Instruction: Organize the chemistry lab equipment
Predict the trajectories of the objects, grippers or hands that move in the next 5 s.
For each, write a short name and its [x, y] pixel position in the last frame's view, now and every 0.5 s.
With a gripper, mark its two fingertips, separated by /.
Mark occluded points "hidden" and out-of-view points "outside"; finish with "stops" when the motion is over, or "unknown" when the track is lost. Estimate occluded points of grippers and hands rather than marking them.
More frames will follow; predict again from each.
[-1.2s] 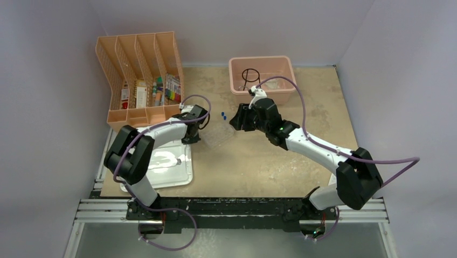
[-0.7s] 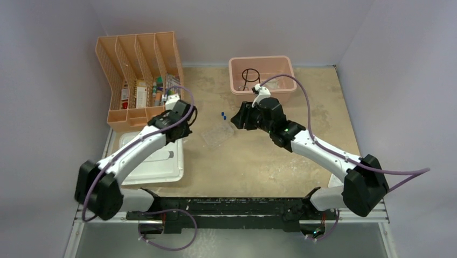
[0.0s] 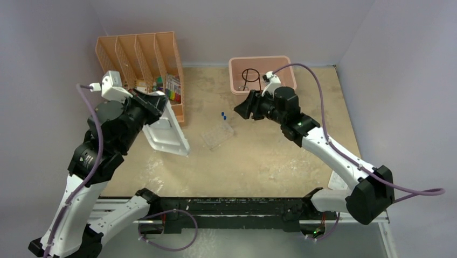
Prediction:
white plastic lid: [161, 123] [209, 83] [231, 48] [239, 43] [240, 46] [248, 43] [261, 55] [262, 69] [260, 75] stops
robot's left gripper: [167, 96]/[168, 95] [204, 52]/[205, 52] [225, 16]/[225, 15] [223, 8]/[223, 7] [214, 13]/[212, 9] [207, 28]/[204, 12] [210, 45]/[214, 32] [221, 68]/[227, 55] [226, 76]/[232, 64] [224, 77]/[231, 66] [222, 78]/[231, 67]
robot's right gripper: [235, 108]/[245, 107] [245, 87]/[260, 79] [246, 82]/[262, 66] [247, 78]/[262, 65] [254, 65]/[255, 63] [268, 56]/[270, 54] [275, 65]/[277, 63] [269, 72]/[271, 69] [268, 83]/[274, 72] [260, 93]/[269, 81] [255, 83]/[270, 78]

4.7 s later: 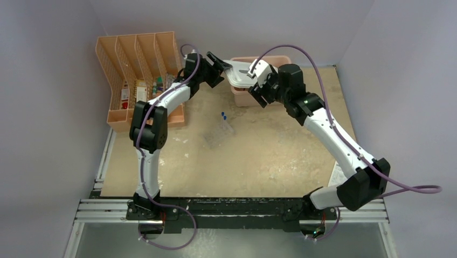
robot's left gripper: [224, 78]/[231, 66] [221, 78]/[230, 66] [222, 84]/[229, 75] [226, 79]/[229, 75] [226, 77]/[228, 75] [227, 76]/[229, 74] [227, 76]/[231, 73] [225, 80]/[233, 74] [224, 82]/[234, 75] [219, 80]/[233, 74] [202, 71]/[218, 64]
robot's right gripper: [254, 94]/[265, 81] [259, 80]/[274, 78] [259, 89]/[274, 87] [265, 84]/[280, 83] [281, 78]/[294, 78] [293, 80]/[302, 81] [289, 80]/[301, 81] [295, 83]/[299, 83] [294, 83]/[299, 83] [294, 83]/[301, 84] [304, 75]/[316, 78]

